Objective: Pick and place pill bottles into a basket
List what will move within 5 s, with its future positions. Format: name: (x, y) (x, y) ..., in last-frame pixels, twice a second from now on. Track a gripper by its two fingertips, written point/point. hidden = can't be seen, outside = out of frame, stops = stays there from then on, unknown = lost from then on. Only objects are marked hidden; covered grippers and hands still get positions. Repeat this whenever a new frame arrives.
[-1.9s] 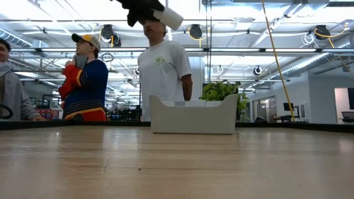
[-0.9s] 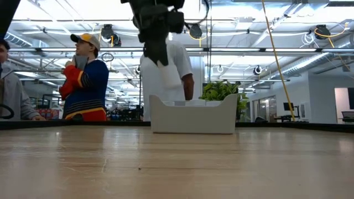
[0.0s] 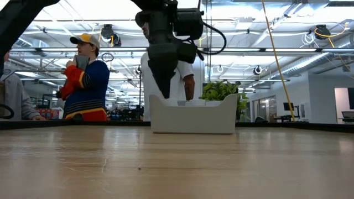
robot's left gripper: (167, 99)/(166, 98) (166, 101)/(166, 100) (170, 101)/(170, 100) (168, 110)/(167, 109) (166, 111)/(166, 110) (166, 103)/(165, 101) (182, 63)/(182, 56) outside (144, 4)/outside (111, 54)/(88, 42) (88, 70)/(61, 61)
robot's right gripper: outside outside outside outside outside outside outside outside outside (267, 42)/(256, 51) (276, 65)/(264, 71)

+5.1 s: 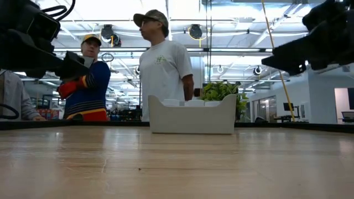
robot's left gripper: (88, 68)/(61, 60) (94, 49)/(73, 36) (82, 47)/(58, 33) (75, 36)/(46, 21) (82, 48)/(58, 34) (91, 70)/(76, 59) stops
robot's right gripper: (275, 62)/(264, 68) (274, 43)/(264, 51) (284, 47)/(273, 56) (290, 39)/(276, 50) (297, 38)/(279, 47) (295, 42)/(278, 48) (294, 34)/(278, 42) stops

